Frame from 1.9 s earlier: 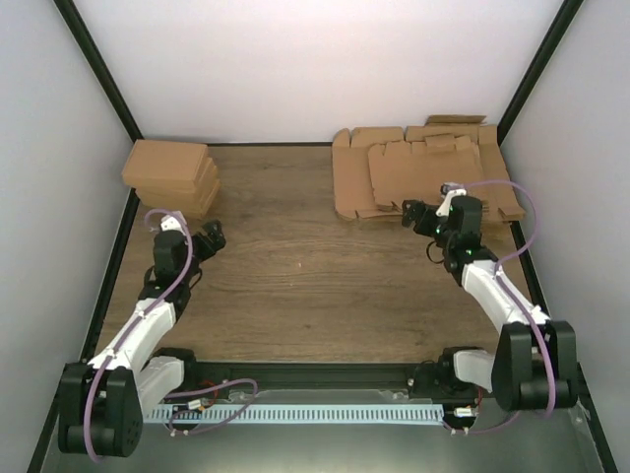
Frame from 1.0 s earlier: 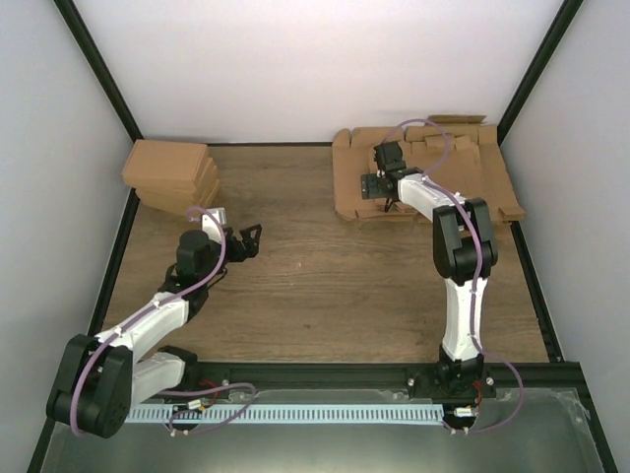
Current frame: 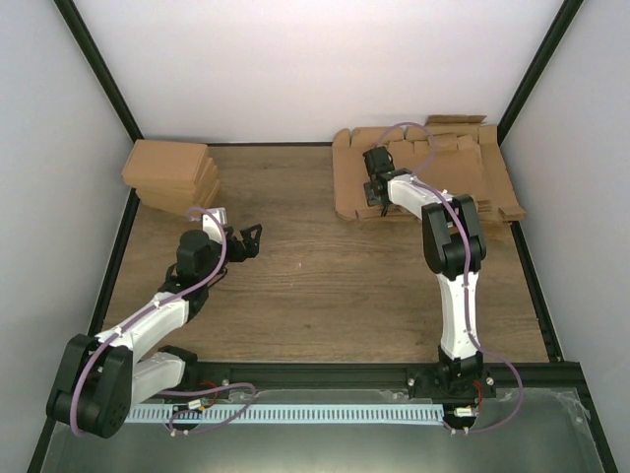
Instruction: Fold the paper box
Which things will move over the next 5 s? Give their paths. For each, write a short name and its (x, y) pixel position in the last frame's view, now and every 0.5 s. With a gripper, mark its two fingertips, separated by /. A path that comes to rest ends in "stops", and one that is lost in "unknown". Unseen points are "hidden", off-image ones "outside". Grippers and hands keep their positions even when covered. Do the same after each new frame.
robot's right gripper: (376, 195)/(398, 190) (381, 186)/(400, 183) (381, 186)/(403, 182) (382, 187)/(404, 183) (395, 188)/(399, 188) (393, 174)/(393, 174) (351, 180)/(380, 172) (355, 195)/(387, 186) (369, 194)/(398, 187) (386, 192)/(410, 188) (396, 186)/(406, 185)

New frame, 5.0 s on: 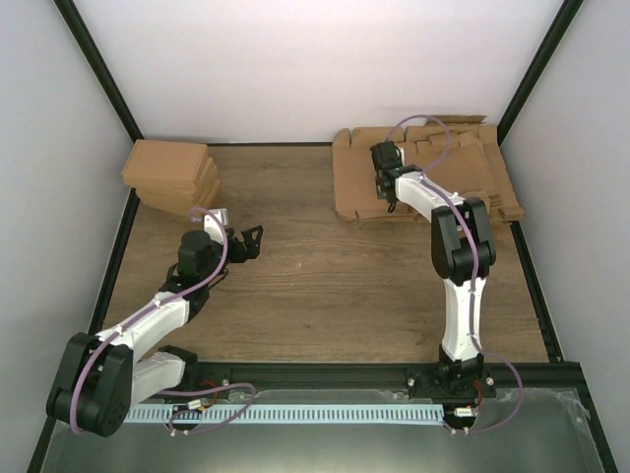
flat cardboard box blank: (435, 170) (434, 175) (418, 179) (401, 185) (384, 190) (351, 218) (335, 242) (335, 242) (335, 242) (335, 242) (332, 235)
robot's left gripper: (234, 229)/(262, 227) (234, 229)/(262, 227) (234, 229)/(263, 227) (234, 229)/(262, 228) (234, 229)/(262, 228) (234, 231)/(262, 229) (230, 250)/(255, 240) (253, 280)/(274, 265) (263, 288)/(284, 273) (270, 286)/(286, 273) (280, 275)/(290, 266)
robot's right gripper: (396, 186)/(406, 185) (393, 179)/(394, 179) (385, 176)/(385, 176) (458, 136)/(458, 136) (436, 115)/(436, 115) (302, 261)/(325, 249) (330, 234)/(352, 230) (347, 234)/(373, 235) (362, 219)/(391, 224) (359, 226)/(386, 230) (356, 235)/(383, 239)

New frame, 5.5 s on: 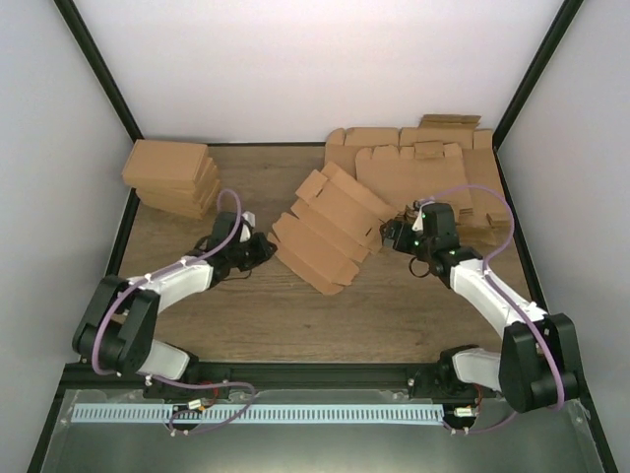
flat cardboard box blank: (330, 227) (318, 240) (310, 247) (303, 251) (304, 257) (301, 279) (294, 277) (285, 294) (288, 302) (288, 307) (287, 311)
robot's left gripper: (275, 247)/(276, 247) (262, 250)/(264, 250) (255, 267)/(256, 267) (247, 267)/(249, 267) (243, 269)/(248, 266) (217, 259)/(247, 245) (218, 216)/(253, 217) (249, 201)/(279, 220) (268, 220)/(288, 250) (266, 230)/(287, 257) (276, 243)/(289, 264)
robot's right gripper: (381, 227)/(409, 235) (367, 224)/(393, 227) (336, 241)/(367, 242) (365, 260)/(386, 264) (362, 265)/(377, 268) (366, 262)/(367, 262) (353, 247)/(353, 247) (338, 251)/(339, 251) (342, 260)/(343, 260) (344, 267)/(344, 267) (341, 268)/(342, 267)

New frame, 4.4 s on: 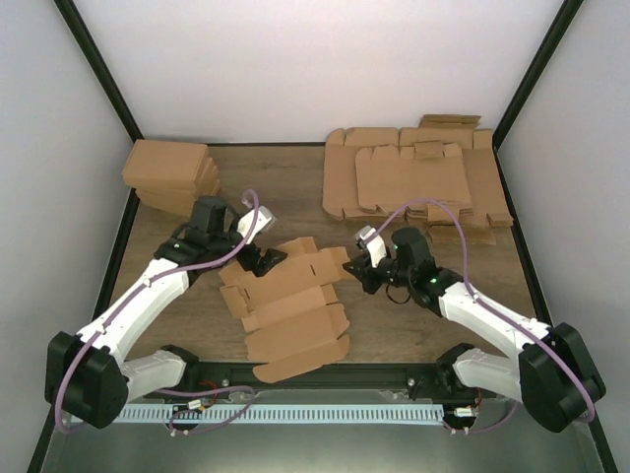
flat cardboard box blank: (288, 306) (287, 311) (287, 311) (287, 303) (287, 296) (290, 294) (301, 316) (307, 323) (311, 312) (312, 304) (313, 304)
robot's left gripper: (265, 229)/(286, 256) (275, 241)/(289, 263) (278, 252)/(284, 260) (277, 253)/(277, 254) (274, 247)/(274, 248) (280, 246)/(281, 247) (296, 265)/(296, 266) (300, 268)/(300, 269) (303, 257)/(304, 258) (303, 250)/(304, 252) (305, 251)/(305, 252)
robot's right gripper: (344, 266)/(344, 265) (342, 268)/(342, 267) (342, 266)/(343, 266) (334, 263)/(341, 257) (332, 255)/(343, 247) (331, 252)/(344, 244) (342, 252)/(355, 251) (340, 251)/(349, 256) (333, 239)/(342, 248) (327, 239)/(334, 252) (322, 235)/(327, 249)

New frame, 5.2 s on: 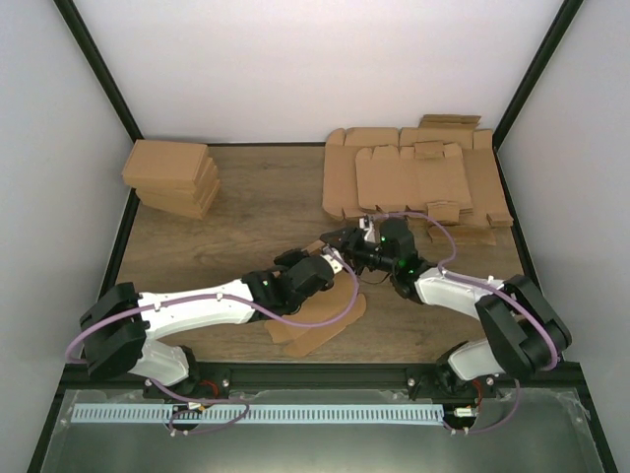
robot's left gripper: (305, 252)/(306, 253) (309, 257)/(310, 260) (312, 254)/(326, 280) (285, 218)/(315, 236) (293, 253)/(317, 268) (295, 262)/(315, 275) (297, 268)/(314, 280) (299, 272)/(310, 282) stops
robot's right gripper: (321, 237)/(326, 250) (322, 240)/(324, 246) (324, 246)/(326, 250) (323, 248)/(325, 251) (323, 249)/(326, 252) (326, 257)/(328, 260) (326, 257)/(328, 260) (326, 258)/(329, 261) (330, 260)/(336, 264) (340, 253)/(352, 257) (340, 237)/(353, 238)

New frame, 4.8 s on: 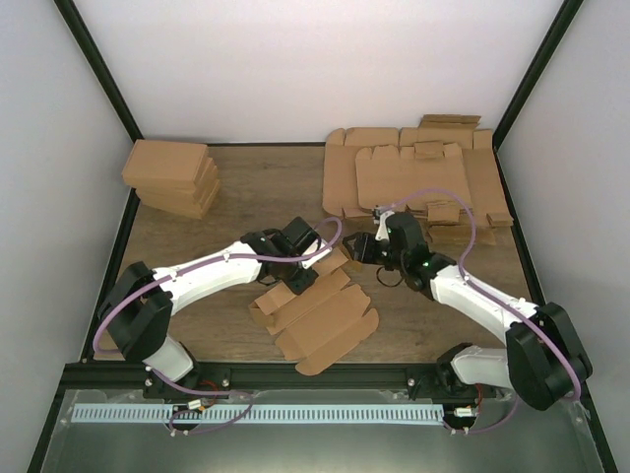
robot's right gripper: (344, 240)/(358, 242) (339, 250)/(348, 251) (335, 260)/(342, 260) (332, 266)/(337, 267) (334, 272)/(342, 273) (340, 273)/(355, 274) (334, 274)/(341, 275) (328, 279)/(333, 279) (326, 284)/(330, 285) (335, 275)/(342, 275) (354, 249)/(362, 248)

